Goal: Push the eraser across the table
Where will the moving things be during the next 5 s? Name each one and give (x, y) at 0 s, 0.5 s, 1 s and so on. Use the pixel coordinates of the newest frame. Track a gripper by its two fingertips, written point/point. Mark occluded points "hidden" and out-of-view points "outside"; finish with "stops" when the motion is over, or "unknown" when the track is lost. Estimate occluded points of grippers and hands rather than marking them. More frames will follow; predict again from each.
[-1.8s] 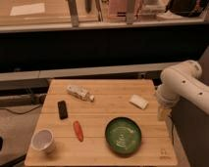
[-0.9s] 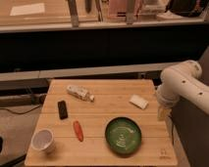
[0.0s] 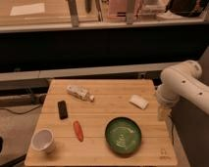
robot's right gripper: (161, 121)/(155, 97) (159, 120)/(153, 96) (147, 114)/(140, 92) (138, 111)/(129, 89) (129, 109)/(120, 88) (120, 107)/(110, 87) (113, 106)/(102, 88) (108, 106)/(97, 88) (105, 105)/(94, 87) (103, 104)/(90, 87) (100, 103)/(88, 87)

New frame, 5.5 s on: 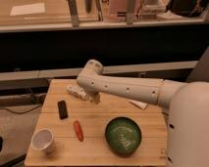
robot's right gripper: (98, 103)/(86, 87) (98, 103)/(85, 87) (96, 103)/(84, 88) (94, 103)/(84, 90) (90, 99)/(86, 95) (87, 99)/(86, 97) (84, 99)/(83, 98) (82, 101)/(81, 100) (78, 103)/(77, 102) (73, 104)/(72, 103) (69, 104)/(67, 103)

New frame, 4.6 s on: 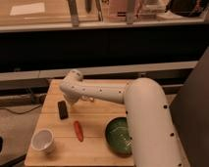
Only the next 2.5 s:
robot's right gripper: (72, 104)/(71, 103) (69, 104)/(67, 103) (69, 105)/(68, 104) (68, 105)/(66, 104) (67, 106)/(65, 105) (66, 107)/(64, 106)

